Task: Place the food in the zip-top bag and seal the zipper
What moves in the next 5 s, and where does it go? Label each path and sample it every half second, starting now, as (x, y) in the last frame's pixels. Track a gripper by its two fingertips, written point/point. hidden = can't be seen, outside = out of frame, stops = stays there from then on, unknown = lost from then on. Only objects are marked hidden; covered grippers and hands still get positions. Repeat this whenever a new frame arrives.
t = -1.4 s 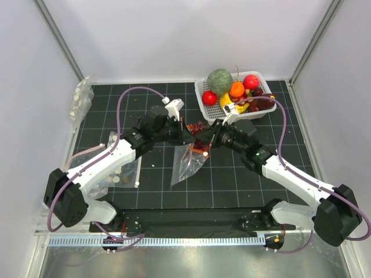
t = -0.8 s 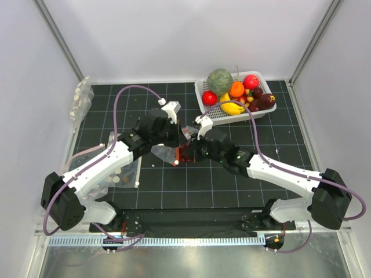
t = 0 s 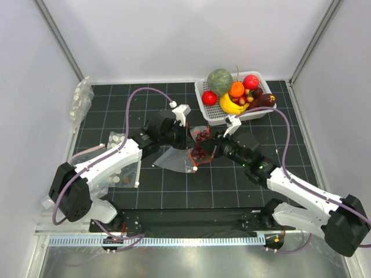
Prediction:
clear zip-top bag with orange zipper: (187, 152) (189, 148) (191, 143) (190, 143) (198, 145) (198, 149) (192, 147) (189, 146) (186, 147) (188, 145) (185, 142)
bunch of dark red grapes: (201, 146) (201, 146) (202, 146) (199, 148) (205, 149) (207, 149) (202, 147) (199, 146) (196, 147) (195, 144) (189, 143)
robot's left gripper: (196, 145)/(196, 145) (208, 136)/(208, 136) (201, 129)/(201, 129) (203, 136)/(203, 136) (206, 138)/(206, 138) (207, 137)/(207, 137) (200, 133)/(200, 133) (197, 134)/(197, 134) (195, 135)/(195, 135) (193, 136)/(193, 136) (181, 127)/(181, 127)
robot's right gripper: (199, 143)/(199, 143) (200, 125)/(201, 125) (204, 142)/(205, 141) (200, 140)/(200, 140) (199, 135)/(205, 135) (207, 136)/(217, 135) (216, 136)/(222, 136) (210, 149)/(217, 151) (203, 150)/(207, 151) (203, 153)/(203, 153) (215, 123)/(216, 123)

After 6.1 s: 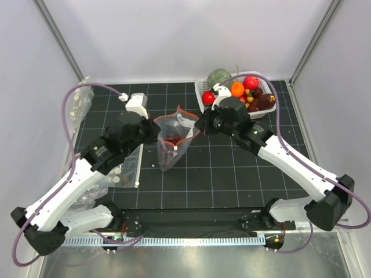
clear zip-top bag with orange zipper: (175, 136) (160, 148) (162, 147) (165, 147) (169, 147) stops
bunch of dark red grapes: (172, 145) (150, 165) (151, 162) (152, 159) (155, 159) stops
orange: (236, 89) (236, 89) hidden hidden hidden hidden (249, 100) (245, 99) (243, 98) (238, 101) (227, 109)
dark red apple with yellow tip: (266, 101) (266, 101) (266, 101) (266, 101) (267, 101) (269, 102) (279, 104) stops
white plastic basket: (235, 98) (235, 98) (235, 98) (235, 98) (235, 98) (238, 100) (245, 107) stops
green melon: (220, 81) (220, 81) (220, 81) (220, 81) (219, 83) (218, 97) (225, 109) stops
red tomato: (209, 98) (209, 98) (209, 98) (209, 98) (209, 98) (218, 116) (234, 128) stops
yellow bananas: (232, 105) (232, 105) (232, 105) (232, 105) (232, 105) (236, 109) (245, 115) stops
cluster of small red-yellow fruits: (243, 97) (243, 97) hidden hidden hidden hidden (251, 102) stops
round maroon fruit: (255, 105) (255, 105) hidden hidden hidden hidden (267, 110) hidden hidden hidden (267, 110)
robot's left gripper: (160, 128)/(160, 128) (166, 135)/(166, 135) (166, 134)/(166, 134) (168, 135)/(168, 135) (172, 135)/(172, 135) stops
robot's right gripper: (196, 124)/(197, 124) (196, 132)/(210, 131) (211, 120)/(230, 121) (216, 84)/(237, 88) (217, 66)/(234, 71) (213, 83)/(230, 84) (223, 106)/(240, 107) (232, 98)/(251, 104) (243, 96)/(258, 107) (246, 99)/(259, 108) (239, 98)/(252, 107)

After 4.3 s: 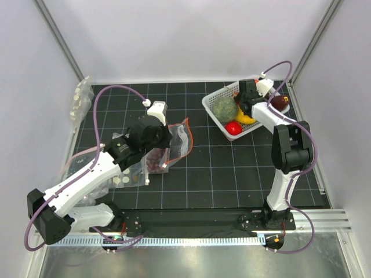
orange: (242, 98) (231, 106) (197, 123) (184, 137) (173, 151) (170, 155) stops
robot's right gripper: (244, 99)/(256, 107) (251, 92)/(264, 102) (194, 124)/(207, 122) (183, 140)/(194, 129) (171, 146)/(185, 133) (184, 130)/(201, 123) (209, 116)/(229, 116) (240, 109)/(259, 117) (249, 101)/(265, 113) (249, 98)/(264, 110) (247, 91)/(258, 102)

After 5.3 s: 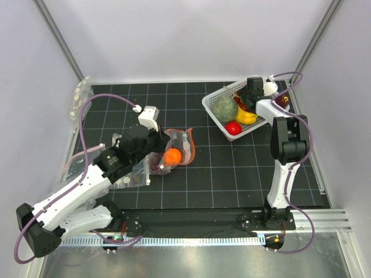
bright red apple: hidden hidden hidden hidden (253, 89) hidden hidden hidden (227, 97) (202, 118) (182, 138)
robot's right gripper: (241, 94)/(249, 104) (244, 98)/(244, 98) (248, 85)/(248, 85) (230, 77)/(240, 84) (246, 69)/(259, 78) (245, 80)/(261, 89) (250, 87)/(260, 92) (248, 75)/(260, 81) (225, 101)/(237, 105) (199, 122)/(209, 119) (186, 145)/(193, 137)

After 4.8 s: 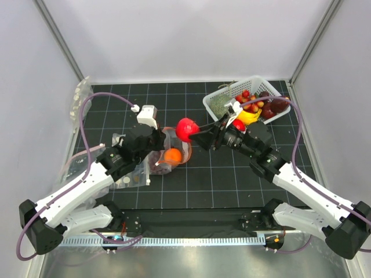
bright red apple: (187, 130) (176, 148) (178, 152) (179, 154) (181, 155) (182, 155) (182, 155) (182, 155) (182, 155) (180, 155) (179, 157)
dark red apple with yellow tip: (279, 104) (279, 104) (279, 104) (279, 104) (279, 104) hidden hidden hidden hidden (205, 128) (177, 150)
robot's left gripper: (165, 135)/(165, 135) (164, 134)/(164, 134) (166, 135)/(166, 135) (168, 136)/(168, 136) (174, 137)/(174, 137) (173, 137)/(173, 137) (174, 137)/(174, 137) (175, 138)/(175, 138) (174, 137)/(174, 137) (170, 135)/(170, 135) (167, 135)/(167, 135)
robot's right gripper: (190, 135)/(198, 128) (178, 153)/(187, 144) (202, 128)/(220, 124) (240, 119)/(260, 126) (253, 112)/(272, 122) (270, 98)/(287, 109) (273, 96)/(288, 107) (267, 89)/(279, 97) (233, 100)/(247, 104) (200, 132)/(210, 126) (176, 155)/(184, 145)

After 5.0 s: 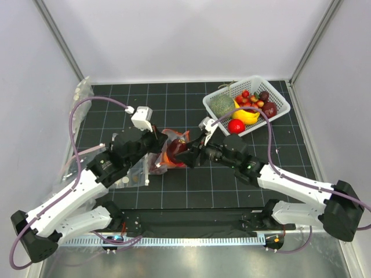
clear zip-top bag with orange zipper: (169, 151) (170, 155) (172, 155) (179, 153) (192, 153) (212, 152) (210, 149) (195, 150) (205, 149) (200, 149) (185, 147)
bunch of dark red grapes: (158, 163) (160, 168) (163, 170) (172, 170) (190, 170) (215, 166) (209, 166) (188, 169) (208, 167) (196, 164) (169, 165)
orange: (170, 158) hidden (179, 159) (183, 157) (197, 154) (219, 153) (214, 153) (197, 157) (215, 157) (203, 159) (179, 159)
bright red apple: (179, 157) (183, 156) (184, 153) (188, 149) (197, 144) (212, 140) (209, 138) (194, 137) (214, 137) (211, 139) (182, 135)
dark red apple with yellow tip: (177, 150) (175, 155) (171, 155) (174, 155) (186, 155) (204, 154) (204, 151) (194, 147) (204, 149) (194, 148) (173, 148)
robot's left gripper: (167, 135)/(167, 135) (174, 143)/(174, 143) (167, 137)/(167, 137) (165, 137)/(165, 137) (179, 142)/(188, 145) (194, 154)/(203, 158) (198, 157)/(198, 157) (188, 150)/(188, 150) (190, 153)/(190, 153) (179, 143)/(179, 143) (177, 146)/(177, 146)
robot's right gripper: (176, 155)/(184, 145) (164, 162)/(174, 150) (181, 139)/(196, 132) (188, 144)/(193, 142) (207, 131)/(207, 131) (220, 128)/(220, 128) (230, 125)/(230, 125) (220, 127)/(220, 127) (219, 129)/(219, 129) (218, 133)/(219, 133) (211, 131)/(211, 131)

